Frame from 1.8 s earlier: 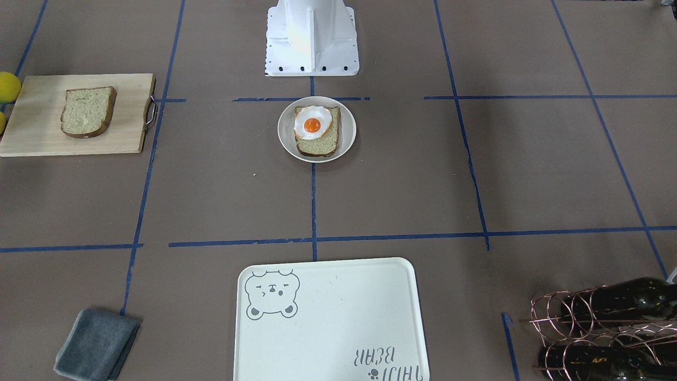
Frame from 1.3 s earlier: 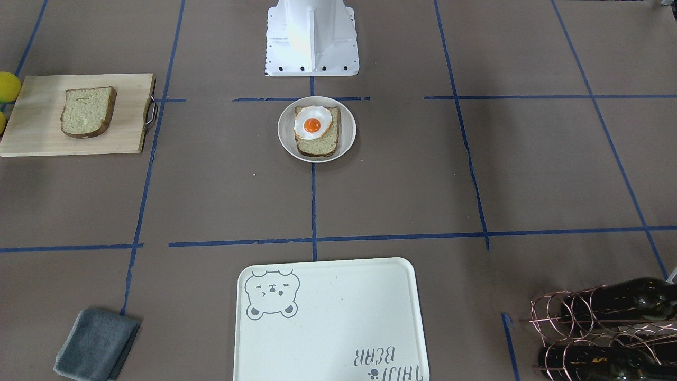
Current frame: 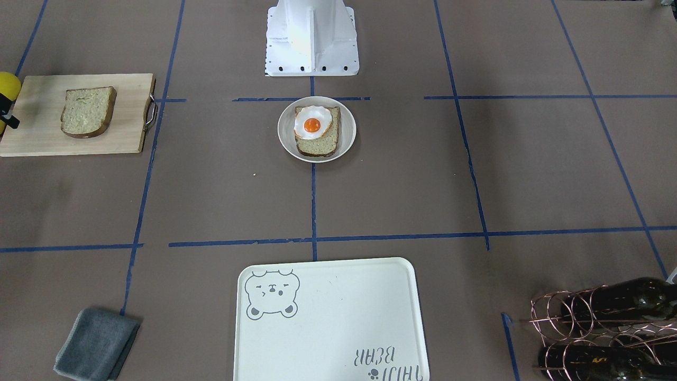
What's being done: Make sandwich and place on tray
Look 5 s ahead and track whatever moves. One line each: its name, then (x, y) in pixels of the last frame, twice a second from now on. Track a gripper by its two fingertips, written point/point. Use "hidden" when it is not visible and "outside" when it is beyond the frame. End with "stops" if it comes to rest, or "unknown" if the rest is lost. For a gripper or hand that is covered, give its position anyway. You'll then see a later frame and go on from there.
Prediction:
plain bread slice: (88, 111) (88, 111) (88, 111) (88, 111) (88, 111) (88, 111) (88, 111) (88, 111) (88, 111) (92, 109) (107, 103)
robot's right gripper: (15, 127)/outside (42, 117)/(17, 120) (49, 105)/(27, 109) (63, 115)/(43, 120) (73, 118)/(53, 123) (74, 113)/(57, 118) (71, 112)/(55, 117) (73, 113)/(58, 117) (74, 114)/(63, 117) (70, 113)/(69, 113) (81, 103)/(81, 103)

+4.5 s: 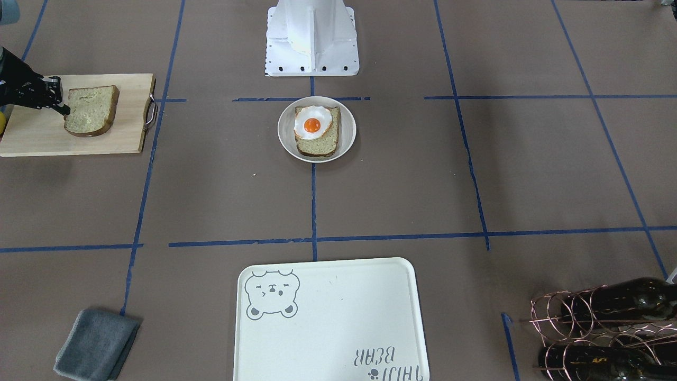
plain bread slice: (91, 110) (106, 104) (138, 106) (209, 121) (292, 118) (317, 114) (319, 116) stops
robot's left gripper: outside outside outside outside outside outside outside outside outside outside/(675, 147) outside/(665, 160)
robot's right gripper: (69, 113)/(69, 113) (79, 104)/(78, 105) (120, 104)/(120, 105) (189, 122)/(188, 122) (280, 116)/(279, 116) (303, 108)/(303, 108) (302, 112)/(300, 113) (294, 124)/(274, 130) (251, 142)/(215, 149) (141, 156)/(102, 167) (6, 140)/outside

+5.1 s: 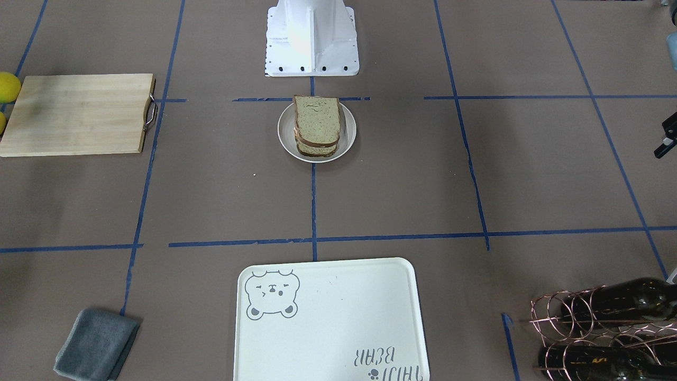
plain bread slice: (317, 121) (317, 121) (317, 121) (316, 121) (314, 121) (312, 121) (311, 119) (312, 123) (314, 146) (314, 201) (314, 255)
white round plate: (316, 129) (316, 129) (316, 129) (315, 129) (314, 129) (312, 129) (311, 128) (312, 133) (313, 158) (314, 215) (315, 272)
bread slice with egg: (317, 131) (317, 131) (317, 131) (317, 131) (315, 131) (313, 131) (312, 130) (312, 135) (313, 160) (314, 216) (315, 273)
robot's left gripper: outside/(636, 156) (535, 160)/(501, 138) (435, 138)/(406, 127) (376, 138)/(357, 135) (357, 133)/(344, 131) (350, 129)/(347, 129) (348, 129)/(346, 128) (347, 127)/(345, 127) (352, 159)/(351, 158) (343, 229)/(341, 228) (350, 288)/(348, 288)

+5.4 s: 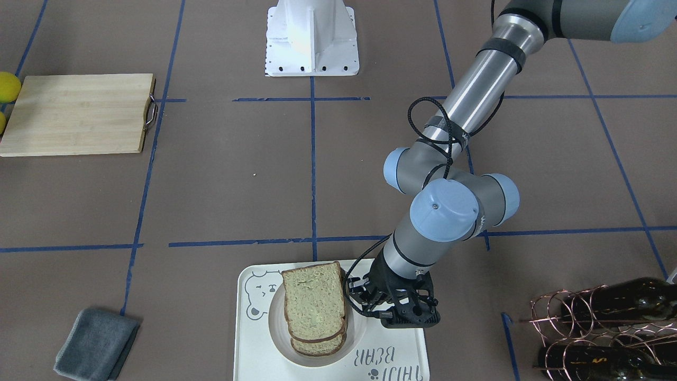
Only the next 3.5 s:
robot's left gripper: (367, 313)/(365, 313) (370, 313)/(352, 311) (402, 280)/(360, 272) (462, 192)/(419, 178) (611, 174)/(563, 163) outside/(673, 147) outside outside

